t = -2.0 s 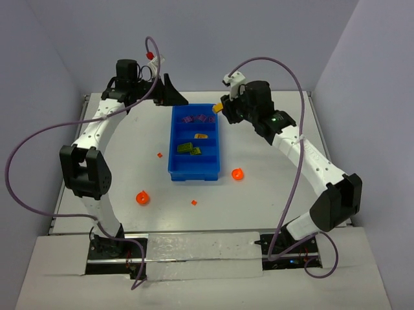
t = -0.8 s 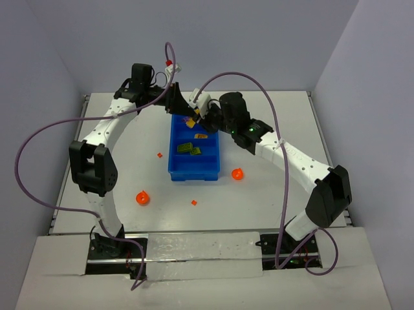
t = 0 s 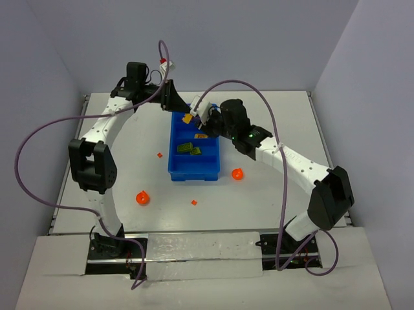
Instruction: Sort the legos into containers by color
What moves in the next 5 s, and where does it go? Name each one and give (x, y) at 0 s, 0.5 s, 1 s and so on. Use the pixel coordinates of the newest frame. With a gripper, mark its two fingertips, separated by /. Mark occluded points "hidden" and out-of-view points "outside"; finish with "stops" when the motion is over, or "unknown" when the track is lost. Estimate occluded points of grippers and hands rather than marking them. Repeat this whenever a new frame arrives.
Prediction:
yellow lego brick: (188, 116) (180, 110) (183, 116) (186, 123) (188, 129) (190, 134) stops
robot's left gripper: (191, 111)/(191, 110) (184, 111)/(187, 113) (184, 114)/(187, 117) (187, 119)/(190, 123) (186, 125)/(191, 132) (184, 111)/(193, 118) (153, 92)/(166, 96) (151, 108)/(163, 110) (144, 114)/(156, 117) (144, 144)/(154, 149) (154, 152)/(161, 155)
robot's right gripper: (199, 125)/(203, 117) (215, 135)/(220, 128) (224, 140)/(230, 133) (226, 141)/(231, 134) (222, 137)/(227, 130) (218, 137)/(222, 131) (204, 145)/(208, 139) (203, 148)/(207, 141) (201, 152)/(207, 141) (196, 140)/(209, 124) (220, 123)/(237, 112)

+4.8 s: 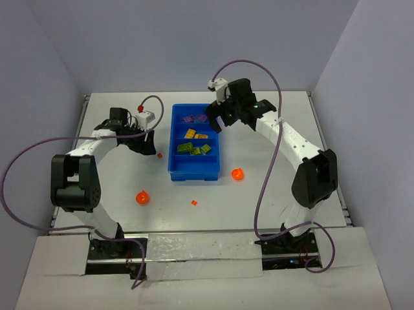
robot's left gripper: (148, 149)/(156, 152) (155, 150)/(162, 153) (157, 151)/(163, 155) (158, 152)/(162, 155) (159, 154)/(160, 155) (145, 138)/(147, 139) (176, 143)/(177, 145) (185, 160)/(186, 162) (182, 157)/(186, 165) (176, 133)/(182, 142) (167, 125)/(174, 133)
robot's right gripper: (211, 126)/(227, 113) (221, 123)/(238, 112) (222, 124)/(239, 112) (223, 125)/(240, 114) (224, 128)/(241, 117) (228, 136)/(245, 125) (240, 160)/(256, 149) (242, 166)/(257, 157) (241, 168)/(256, 159) (241, 170)/(250, 165) (238, 174)/(244, 172)

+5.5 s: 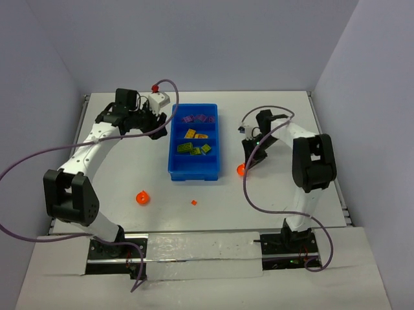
round orange lego piece: (243, 169) (225, 130) (216, 142) (206, 154) (209, 167) stops
round orange lego piece: (142, 198) (142, 198) (142, 198) (142, 198) (142, 198) (142, 198) (142, 198) (144, 192) (151, 141) (179, 148) (185, 160)
robot's left gripper: (159, 126)/(167, 133) (147, 136)/(156, 143) (132, 162)/(145, 168) (130, 173)/(141, 179) (128, 181)/(138, 187) (133, 191)/(138, 193) (140, 195)/(142, 196) (141, 193)/(141, 193) (152, 137)/(152, 137) (181, 144)/(181, 144) (182, 152)/(183, 154)
robot's right gripper: (246, 169)/(246, 169) (226, 128)/(226, 128) (209, 149)/(209, 149) (208, 151)/(208, 151) (207, 159)/(209, 152) (203, 159)/(210, 140) (213, 141)/(225, 126) (218, 142)/(232, 127) (230, 150)/(243, 134) stops

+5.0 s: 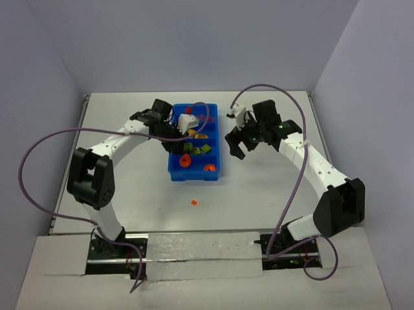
round orange lego piece: (185, 160) (192, 169) hidden hidden hidden hidden hidden hidden (193, 170) stops
tiny orange lego: (194, 203) (194, 203) (194, 203) hidden hidden hidden hidden hidden (199, 156) (199, 160) (195, 164)
robot's left gripper: (182, 152)/(183, 154) (176, 140)/(184, 147) (152, 123)/(162, 131) (145, 133)/(157, 140) (141, 131)/(153, 138) (139, 132)/(152, 140) (138, 133)/(152, 141) (134, 131)/(153, 140) (134, 123)/(153, 127) (136, 125)/(153, 128) (136, 126)/(154, 129)
robot's right gripper: (231, 153)/(243, 137) (221, 166)/(230, 149) (204, 200)/(206, 189) (197, 209)/(200, 199) (191, 207)/(195, 197) (190, 206)/(193, 199) (190, 205)/(191, 202) (176, 188)/(178, 185) (196, 147)/(198, 145) (198, 157)/(199, 155) (196, 164)/(203, 155)

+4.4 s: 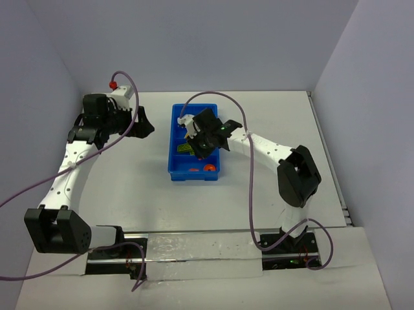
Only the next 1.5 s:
robot's left gripper: (136, 125)/(153, 128) (136, 126)/(154, 128) (135, 126)/(152, 127) (125, 127)/(143, 126)
robot's right gripper: (197, 156)/(199, 154) (197, 162)/(202, 156) (198, 153)/(213, 139) (250, 126)/(270, 122)

